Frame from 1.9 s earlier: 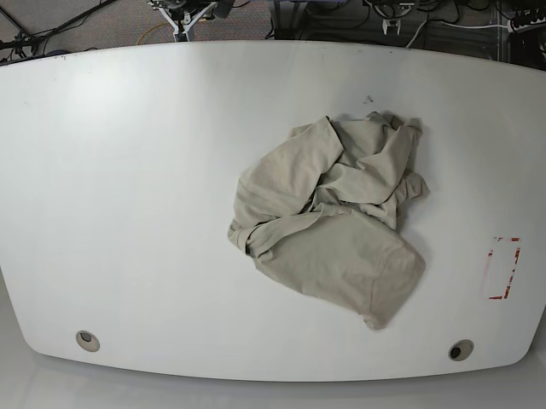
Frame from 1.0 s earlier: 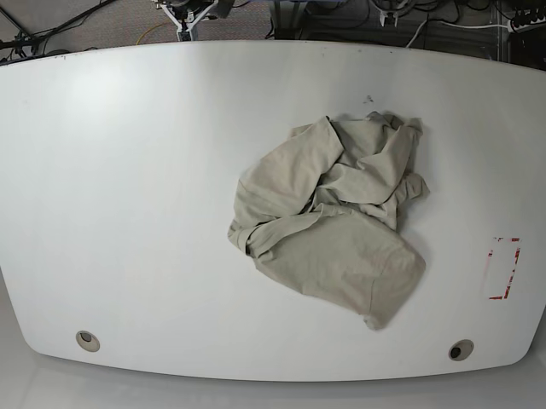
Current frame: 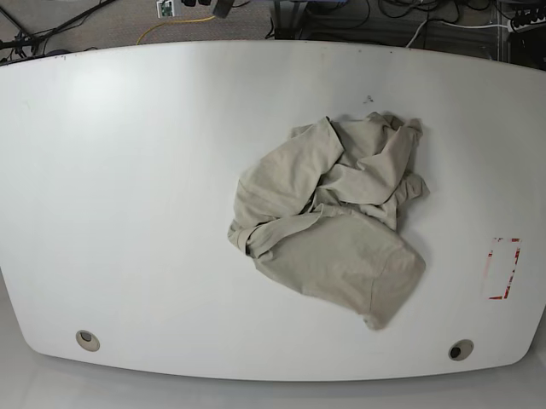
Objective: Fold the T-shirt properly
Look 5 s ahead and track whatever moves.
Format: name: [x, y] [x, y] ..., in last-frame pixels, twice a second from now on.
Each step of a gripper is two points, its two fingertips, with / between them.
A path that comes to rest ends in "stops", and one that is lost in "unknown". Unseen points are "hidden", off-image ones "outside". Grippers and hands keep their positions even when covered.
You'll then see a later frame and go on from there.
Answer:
beige T-shirt: [334, 213] [334, 213] [334, 213] [334, 213] [334, 213] [334, 213] [334, 213] [334, 213] [331, 213] [325, 212] [322, 211]
robot's left gripper: outside [451, 18]/[430, 14] [475, 47]/[444, 43] [476, 54]/[443, 54] [477, 64]/[443, 62] [475, 72]/[441, 70] [475, 76]/[441, 74] [475, 77]/[441, 75] [475, 102]/[441, 101] [444, 148]/[410, 143] [417, 148]/[385, 141]
robot's right gripper: [204, 6]/[192, 6] [187, 11]/[173, 13] [169, 72]/[155, 74] [175, 138]/[156, 143] [244, 185]/[216, 208] [303, 200]/[284, 229] [337, 202]/[321, 231] [331, 210]/[321, 226] [322, 235]/[321, 238] [298, 242]/[296, 245] [301, 251]/[299, 253]

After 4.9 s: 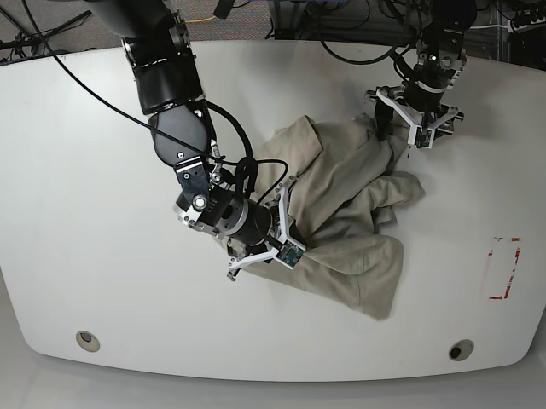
beige T-shirt: [322, 210] [321, 215] [331, 223] [350, 275] [355, 323] [327, 246] [313, 195] [309, 172] stops
robot's left gripper: [420, 149]/[388, 143] [395, 152]/[393, 151] [452, 195]/[450, 195] [530, 286]/[528, 285] outside [543, 210]/[542, 209] [505, 133]/[504, 132] [502, 103]/[500, 103] [514, 115]/[489, 101] [528, 167]/[500, 157] outside/[519, 161]
robot's right gripper: [301, 248]/[299, 251] [284, 276]/[282, 278] [252, 344]/[250, 346] outside outside [100, 311]/[97, 312] [114, 179]/[111, 179] [123, 132]/[121, 133] [127, 145]/[93, 149] [149, 172]/[121, 172] [156, 194]/[137, 190]

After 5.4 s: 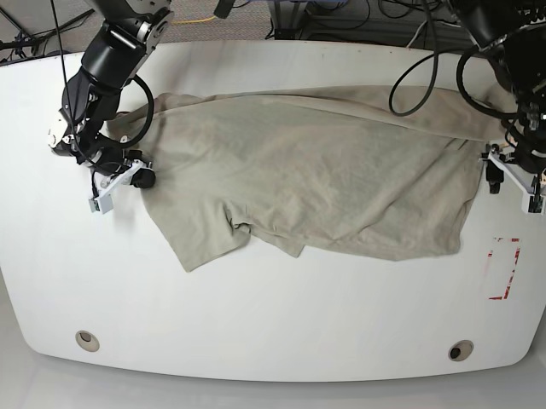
beige T-shirt: [307, 170] [307, 170] [306, 171] [305, 172] [305, 172] [304, 173] [302, 203] [303, 287] [307, 365] [295, 315] [288, 244]
robot's left gripper: [535, 206]/[501, 204] [503, 231]/[470, 234] [470, 241]/[439, 243] [466, 246]/[435, 247] [439, 247]/[437, 247] [452, 234]/[451, 234] [468, 288]/[466, 287] [507, 369]/[505, 369] outside [526, 376]/[525, 376] [484, 234]/[482, 233]
robot's right gripper: [149, 188]/[147, 188] [148, 187]/[147, 187] [145, 192]/[144, 192] [151, 193]/[149, 193] [151, 194]/[150, 194] [144, 189]/[143, 189] [111, 236]/[110, 236] [97, 347]/[96, 347] outside [53, 369]/[52, 369] [84, 245]/[84, 246]

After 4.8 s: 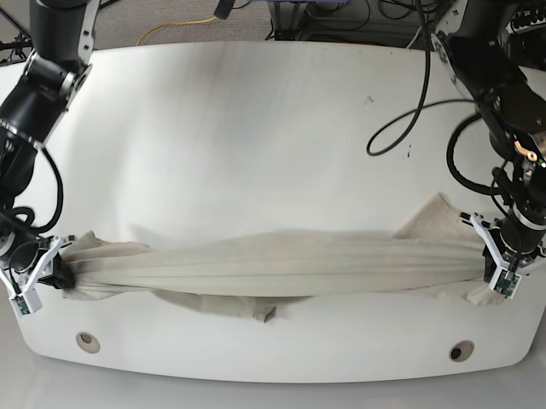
beige T-shirt: [286, 267] [291, 211] [297, 180] [292, 225] [283, 287] [275, 350] [268, 358] [255, 285] [254, 222] [272, 195] [286, 173]
robot's left gripper: [495, 291]/[494, 290] [482, 158]/[480, 157] [491, 128]/[489, 128] [491, 207]/[489, 207] [480, 312]/[478, 311] outside outside [488, 336]/[486, 335] [472, 197]/[470, 197] [477, 119]/[475, 118] [483, 161]/[481, 161]
robot's right gripper: [66, 294]/[65, 295] [101, 186]/[100, 187] [108, 152]/[108, 153] [95, 211]/[94, 212] [70, 283]/[69, 283] [32, 385]/[31, 385] outside [24, 304]/[23, 304] [56, 205]/[56, 206] [82, 138]/[81, 138] [98, 150]/[97, 150]

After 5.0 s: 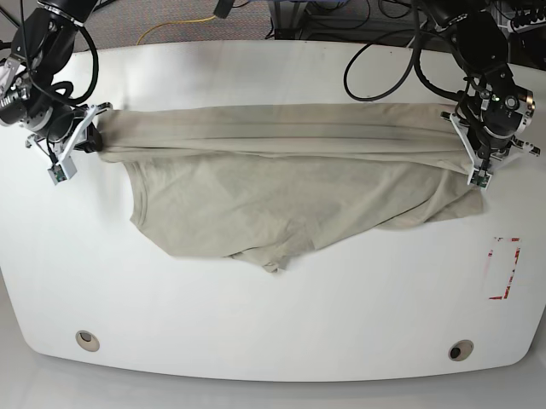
beige T-shirt: [286, 173] [288, 166] [302, 160] [302, 160] [302, 160] [303, 160] [305, 141] [299, 118] stops
robot's left gripper: [483, 161]/[481, 161] [482, 148]/[480, 147] [509, 169]/[486, 160] [515, 170]/[491, 164] [503, 137]/[481, 132] [494, 136]/[484, 134] [491, 99]/[482, 96] [485, 81]/[473, 77] [508, 120]/[485, 113] [528, 140]/[504, 134] [536, 156]/[513, 152]
robot's right gripper: [98, 150]/[97, 150] [109, 137]/[102, 138] [90, 135]/[64, 139] [134, 114]/[108, 118] [156, 110]/[129, 113] [140, 112]/[131, 113] [127, 91]/[124, 92] [105, 67]/[100, 68] [102, 99]/[74, 103] [111, 157]/[83, 161] [155, 203]/[132, 204]

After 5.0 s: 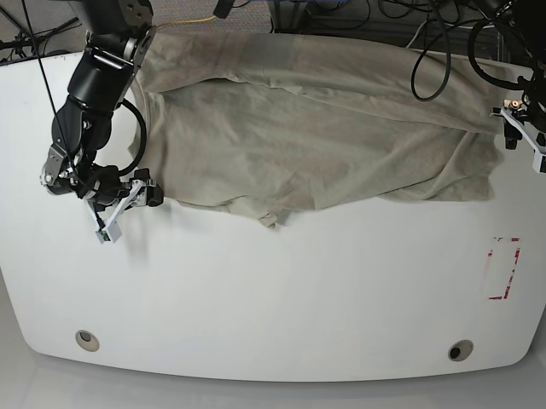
beige T-shirt: [300, 119] [300, 119] [300, 119] [299, 119] [299, 121] [297, 129] [295, 148] [287, 136] [289, 122] [292, 115] [291, 115]
robot's left gripper: [536, 157]/[513, 152] [540, 193]/[513, 197] [523, 196]/[499, 205] [499, 204]/[475, 210] [476, 214]/[466, 215] [476, 213]/[475, 214] [491, 235]/[489, 235] [493, 212]/[492, 212] [497, 194]/[496, 193] [511, 173]/[493, 168] [520, 196]/[493, 187]
robot's right gripper: [157, 204]/[134, 205] [180, 203]/[158, 203] [182, 197]/[175, 197] [175, 194]/[174, 194] [174, 195]/[173, 195] [152, 218]/[151, 218] [130, 223]/[128, 224] [123, 190]/[122, 191] [147, 122]/[145, 123] [138, 106]/[106, 115] [174, 167]/[150, 173]

